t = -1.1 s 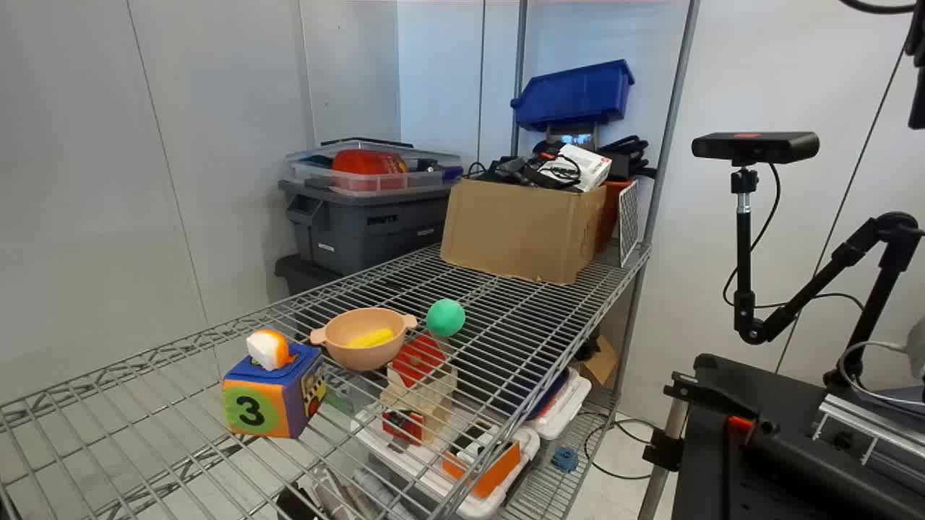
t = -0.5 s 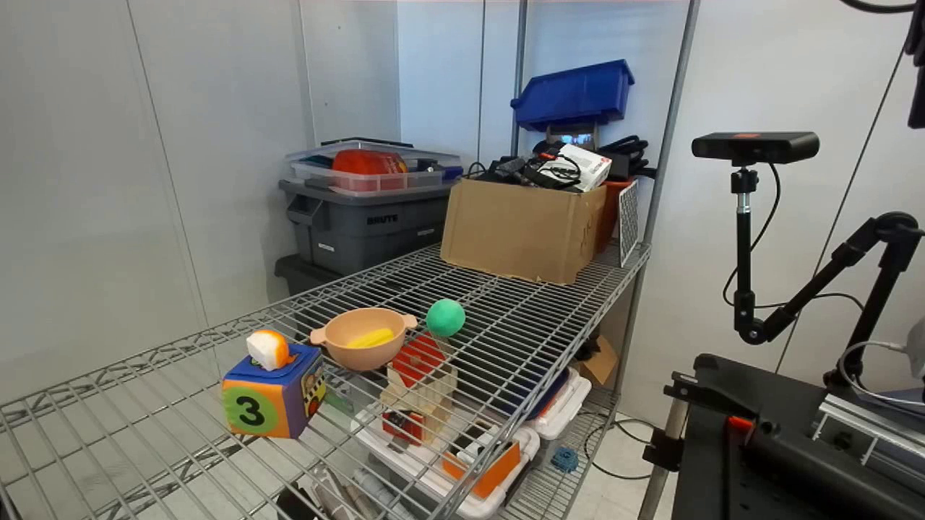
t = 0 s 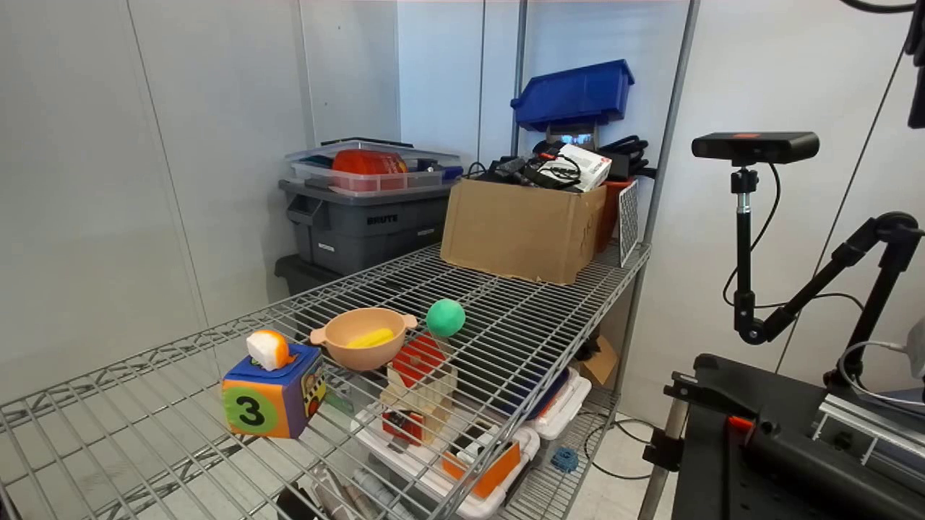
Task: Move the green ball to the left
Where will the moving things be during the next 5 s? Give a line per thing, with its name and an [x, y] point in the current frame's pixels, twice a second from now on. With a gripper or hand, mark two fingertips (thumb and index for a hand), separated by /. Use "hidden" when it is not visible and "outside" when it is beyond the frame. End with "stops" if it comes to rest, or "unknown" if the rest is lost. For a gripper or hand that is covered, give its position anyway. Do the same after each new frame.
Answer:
human hand: outside outside outside outside [898, 348]/[882, 345] [901, 388]/[874, 387] [885, 397]/[867, 389] [899, 403]/[881, 395] [911, 410]/[900, 405] [915, 412]/[905, 406] outside
gripper: outside [816, 111]/[826, 104] [611, 169]/[548, 149] [534, 210]/[475, 190] [522, 232]/[473, 219] [497, 251]/[454, 244] [472, 277]/[437, 271] [478, 298]/[448, 293] [476, 301]/[446, 295] [462, 306]/[431, 298] [462, 313]/[432, 306]

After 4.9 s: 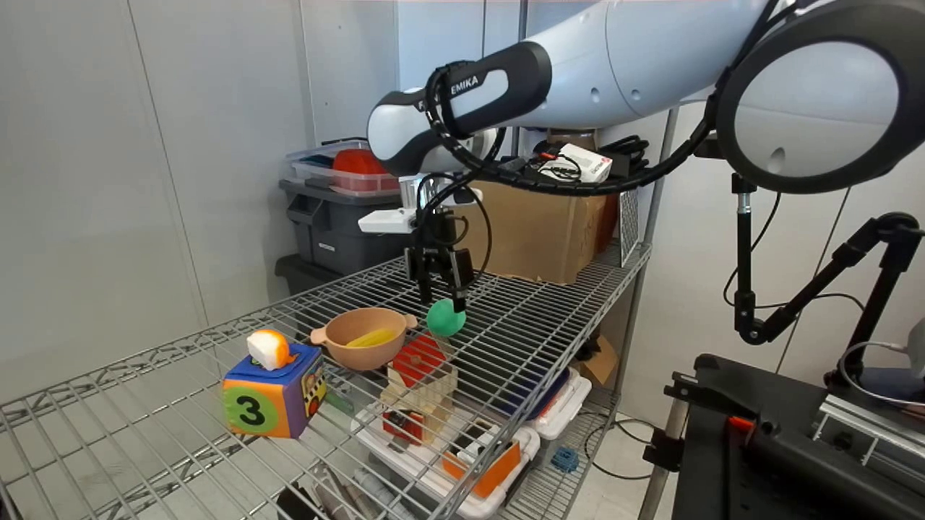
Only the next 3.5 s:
green ball: [445, 318] [452, 321] [438, 336] [390, 368] [342, 400] [332, 424] [334, 444] [337, 464]
gripper: [460, 311]/[429, 303] [463, 320]/[447, 316] [453, 322]/[447, 321] [394, 311]/[385, 311] [343, 369]/[330, 372] [342, 453]/[327, 459] [348, 434]/[302, 454] [341, 408]/[266, 440]

